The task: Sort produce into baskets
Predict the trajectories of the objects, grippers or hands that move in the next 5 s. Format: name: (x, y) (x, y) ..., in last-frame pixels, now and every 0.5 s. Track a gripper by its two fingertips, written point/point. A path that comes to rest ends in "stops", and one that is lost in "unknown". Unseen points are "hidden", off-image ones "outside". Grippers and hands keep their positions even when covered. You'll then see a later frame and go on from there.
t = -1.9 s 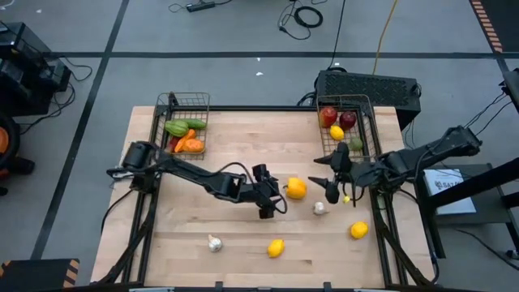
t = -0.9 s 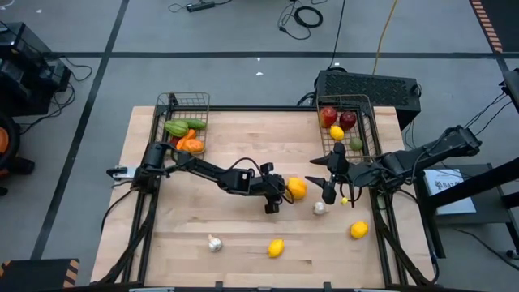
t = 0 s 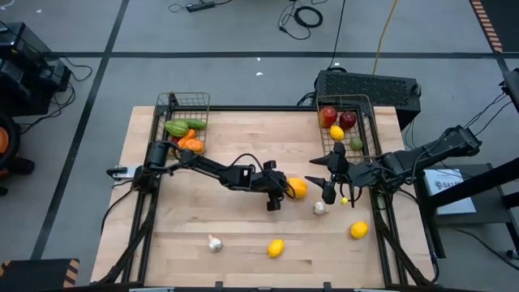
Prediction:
yellow bell pepper: (296, 188) (296, 188) (296, 188) (297, 190) (282, 177) (265, 161) hidden (197, 111) stops
robot's left gripper: (286, 183)/(287, 189) (286, 185)/(286, 191) (286, 184)/(287, 191) (286, 187)/(286, 188) (279, 181)/(279, 182) (234, 142)/(235, 143) (190, 107)/(191, 108) (184, 105)/(184, 106) (185, 103)/(186, 105) (186, 103)/(188, 108) (183, 95)/(188, 106)

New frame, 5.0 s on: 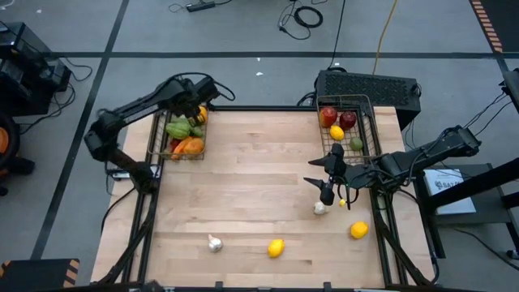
white garlic bulb: (215, 243) (215, 243) hidden (215, 243) (215, 243) (215, 243) (216, 243) (218, 213) hidden hidden hidden
robot's left gripper: (183, 95)/(188, 106) (233, 161)/(237, 174) (256, 227)/(256, 241) (216, 240)/(214, 256) (210, 237)/(206, 256) (217, 237)/(212, 255) (219, 236)/(215, 250) (222, 215)/(219, 226) (205, 135)/(210, 147) (184, 105)/(192, 114) (176, 99)/(187, 107)
robot's right gripper: (304, 178)/(308, 164) (300, 182)/(304, 168) (295, 186)/(299, 172) (295, 188)/(299, 174) stops

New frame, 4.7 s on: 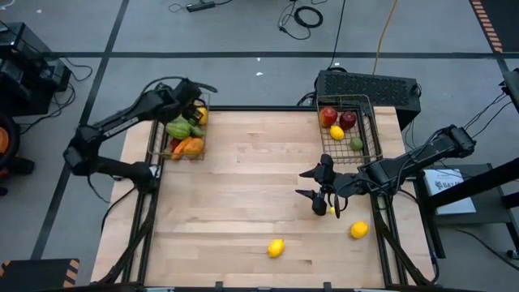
white garlic bulb: hidden hidden (319, 208) (319, 208) hidden hidden hidden (291, 212) (281, 211) (283, 216) (282, 215)
robot's left gripper: (179, 98)/(188, 106) (175, 98)/(187, 107) (198, 106)/(209, 118) (232, 143)/(238, 160) (241, 161)/(245, 178) (241, 161)/(245, 179) (242, 165)/(246, 183) (255, 206)/(249, 226) (268, 218)/(263, 233) (279, 215)/(275, 225) (284, 212)/(278, 221)
robot's right gripper: (296, 190)/(299, 176) (297, 190)/(300, 176) (310, 206)/(312, 192) (322, 217)/(327, 201) (319, 216)/(323, 199) (314, 216)/(317, 204) (310, 218)/(312, 207) (285, 219)/(285, 206) (280, 225)/(278, 211) stops

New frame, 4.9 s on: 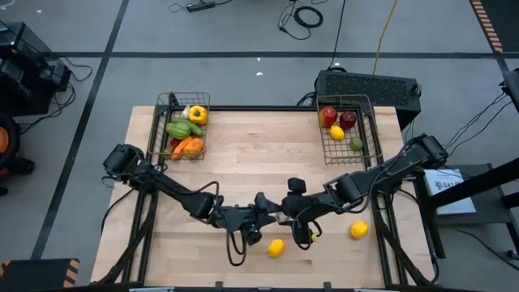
robot's left gripper: (284, 210)/(278, 220) (286, 209)/(280, 217) (286, 207)/(281, 214) (286, 208)/(281, 215) (285, 213)/(280, 220) (285, 214)/(279, 221) (281, 206)/(277, 216) (255, 153)/(254, 165) (197, 111)/(202, 124) (186, 116)/(193, 129) (186, 118)/(198, 132)
robot's right gripper: (279, 224)/(278, 211) (277, 220)/(276, 207) (277, 220)/(276, 206) (277, 220)/(276, 206) (276, 224)/(275, 203) (275, 226)/(274, 201) (287, 204)/(287, 178) (293, 202)/(297, 181) (294, 213)/(296, 191) stops

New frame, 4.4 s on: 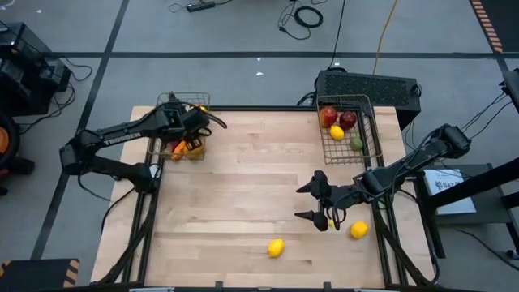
yellow lemon: (358, 230) (358, 230) (358, 230) (358, 230) hidden hidden hidden hidden (310, 177) (316, 124) hidden
robot's left gripper: (186, 115)/(192, 127) (184, 117)/(195, 131) (219, 140)/(227, 156) (251, 200)/(251, 221) (256, 211)/(255, 232) (256, 212)/(256, 232) (256, 211)/(255, 232) (257, 211)/(256, 232) (256, 213)/(255, 233) (253, 217)/(253, 237) (252, 220)/(252, 241)
robot's right gripper: (295, 214)/(296, 193) (295, 214)/(296, 193) (297, 227)/(297, 204) (320, 235)/(323, 214) (358, 240)/(354, 217) (361, 239)/(354, 218) (360, 235)/(356, 223) (336, 237)/(336, 223) (298, 180)/(302, 167) (318, 126)/(327, 116) (325, 128)/(335, 118)

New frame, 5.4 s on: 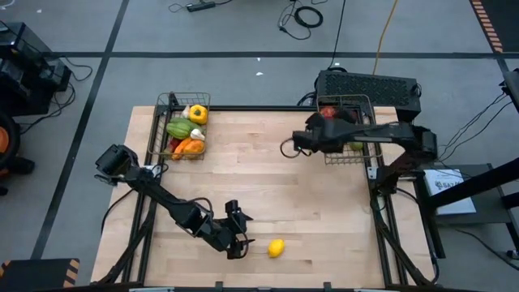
yellow lemon: (276, 247) (276, 247) (276, 247) (277, 240) (276, 234) (278, 229) (285, 208) (292, 187) (285, 193) (282, 211) (283, 213)
robot's left gripper: (253, 220)/(254, 240) (257, 247)/(257, 268) (268, 244)/(272, 265) (271, 239)/(275, 258) (275, 226)/(279, 244) (275, 226)/(279, 244) (277, 219)/(278, 232) (290, 181)/(293, 194) (287, 184)/(289, 200) (285, 204)/(284, 220) (285, 205)/(284, 222)
robot's right gripper: (322, 128)/(336, 117) (295, 164)/(308, 149) (286, 185)/(296, 167) (285, 185)/(296, 167) (286, 184)/(297, 166) (287, 184)/(297, 166) (287, 184)/(297, 166) (297, 198)/(304, 178) (300, 212)/(302, 192) (292, 221)/(288, 205) (283, 218)/(280, 206)

